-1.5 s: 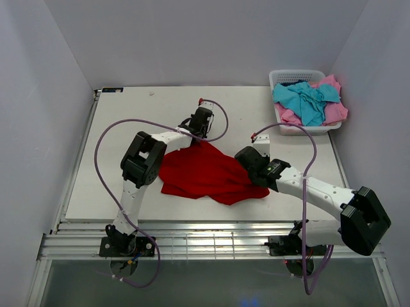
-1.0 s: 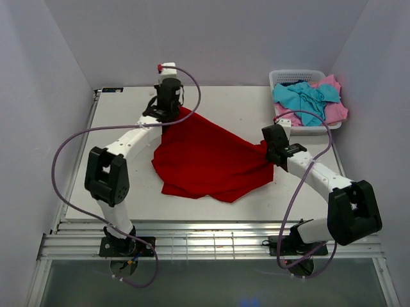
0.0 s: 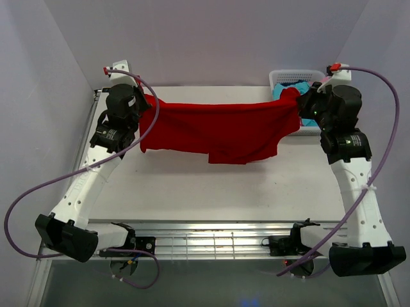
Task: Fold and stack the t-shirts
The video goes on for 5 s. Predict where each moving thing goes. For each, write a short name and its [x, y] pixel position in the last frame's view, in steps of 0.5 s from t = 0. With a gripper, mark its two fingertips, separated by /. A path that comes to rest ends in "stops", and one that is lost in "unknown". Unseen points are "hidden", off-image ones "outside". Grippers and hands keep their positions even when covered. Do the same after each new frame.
red t-shirt: [220, 129] [225, 101] [230, 74] [236, 47] [215, 119] [211, 156] stops
left gripper: [142, 98]/[145, 101] [140, 82]/[142, 85] [137, 65]/[140, 68] [135, 49]/[137, 52] [148, 136]/[151, 135] [158, 165]/[164, 160] [154, 156]/[165, 146] [173, 152]/[185, 143] [188, 155]/[200, 147] [189, 155]/[201, 148] [194, 154]/[199, 152]
right gripper: [299, 100]/[299, 103] [299, 75]/[299, 78] [299, 50]/[300, 53] [299, 26]/[300, 29] [269, 129]/[271, 132] [259, 150]/[258, 175] [259, 142]/[257, 167] [248, 143]/[247, 166] [245, 141]/[246, 165] [245, 141]/[246, 164] [248, 151]/[249, 164]

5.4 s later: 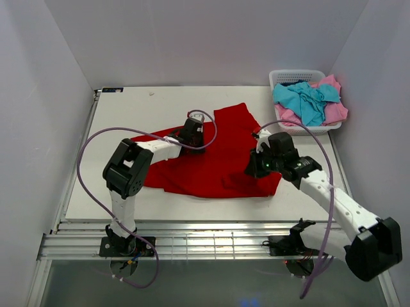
red t-shirt: [210, 158] [215, 162] [216, 166] [217, 166] [217, 166] [217, 165] [217, 154] [219, 144] stops
left gripper: [199, 152]/[203, 150] [199, 150]/[202, 149] [199, 150]/[202, 149] [185, 149]/[188, 148] [170, 148]/[174, 146] [159, 144]/[162, 142] [161, 125]/[165, 124] [165, 117]/[168, 115] [161, 102]/[171, 97] [164, 119]/[175, 114] [165, 125]/[177, 121]
right gripper: [246, 171]/[248, 174] [254, 209]/[256, 213] [266, 197]/[256, 224] [256, 174]/[250, 193] [246, 150]/[244, 161] [238, 129]/[240, 132] [242, 120]/[244, 123] [249, 113]/[250, 117] [254, 88]/[253, 105] [238, 109]/[240, 129] [233, 123]/[237, 143]

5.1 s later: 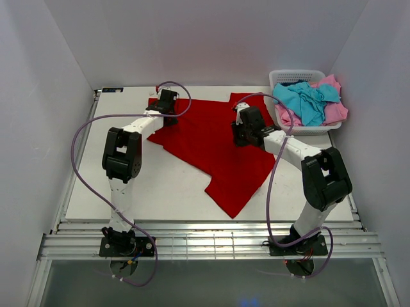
red t-shirt: [219, 141] [219, 141] [219, 141] [219, 141] [219, 141] [219, 141] [218, 141] [215, 142] [213, 143] [209, 147] [209, 147]
left gripper: [165, 125]/[177, 122] [165, 125]/[177, 122] [164, 127]/[175, 124] [156, 131]/[166, 126] [161, 130]/[174, 125] [163, 129]/[173, 126] [162, 136]/[166, 134] [149, 159]/[152, 157] [145, 170]/[148, 168] [137, 180]/[141, 178] [141, 162]/[151, 154]
right gripper: [233, 125]/[236, 145] [233, 127]/[237, 148] [234, 130]/[238, 151] [233, 131]/[237, 151] [234, 133]/[238, 153] [234, 133]/[238, 153] [234, 134]/[238, 154] [232, 134]/[236, 155] [231, 137]/[234, 157] [231, 136]/[234, 157] [233, 141]/[236, 158]

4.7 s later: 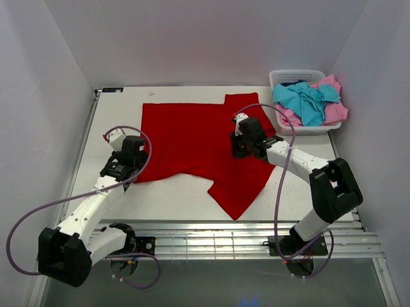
red t-shirt: [209, 147] [209, 147] [207, 145] [205, 139] [204, 132] [204, 132] [204, 132] [205, 137] [206, 142] stops
left gripper: [131, 176]/[145, 166] [149, 150]/[157, 145] [157, 131]/[161, 129] [151, 125]/[155, 123] [151, 124]/[155, 122] [157, 129]/[161, 127] [159, 135]/[163, 133] [159, 141]/[163, 139] [156, 138]/[164, 134] [151, 122]/[164, 116] [145, 104]/[159, 98]
right gripper: [231, 135]/[234, 157] [234, 146]/[237, 158] [239, 150]/[241, 155] [244, 139]/[245, 142] [244, 138]/[245, 142] [239, 161]/[241, 165] [236, 179]/[238, 182] [238, 192]/[240, 195] [239, 177]/[241, 184] [240, 132]/[242, 146] [244, 84]/[242, 106]

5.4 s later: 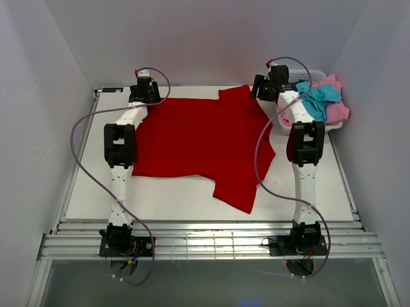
left gripper: [146, 106]/[160, 101] [147, 107]/[160, 103] [144, 106]/[158, 102] [144, 106]/[156, 102] [147, 105]/[152, 103] [147, 105]/[151, 103] [146, 105]/[150, 103] [145, 103]/[148, 101] [144, 100]/[147, 98] [145, 104]/[148, 102] [145, 107]/[148, 105]
right gripper: [257, 76]/[252, 97] [250, 84]/[247, 105] [248, 85]/[245, 105] [247, 86]/[245, 105] [248, 88]/[247, 105] [250, 96]/[250, 104] [252, 100]/[252, 105] [252, 97]/[252, 104] [247, 87]/[247, 103] [244, 82]/[243, 102] [248, 90]/[247, 101]

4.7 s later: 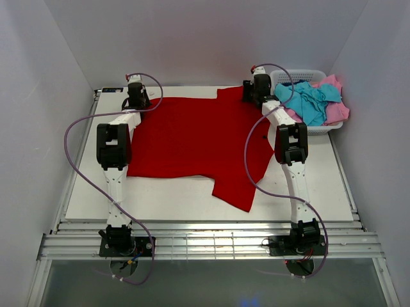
red t-shirt: [205, 142] [205, 142] [205, 142] [201, 144] [201, 152] [200, 154] stops
left gripper: [145, 106]/[148, 104] [145, 107]/[148, 106] [144, 107]/[147, 105] [139, 102]/[142, 101] [137, 114]/[140, 112] [137, 118]/[140, 116] [138, 113]/[141, 111] [139, 110]/[142, 108] [141, 117]/[144, 115] [140, 122]/[143, 120] [139, 122]/[142, 120]
right gripper: [245, 82]/[243, 101] [250, 96]/[250, 101] [252, 97]/[252, 100] [249, 107]/[249, 111] [250, 121]/[251, 125] [252, 128]/[252, 132] [251, 133]/[252, 137] [249, 134]/[250, 138] [248, 135]/[249, 139] [248, 136]/[249, 140] [250, 138]/[251, 142]

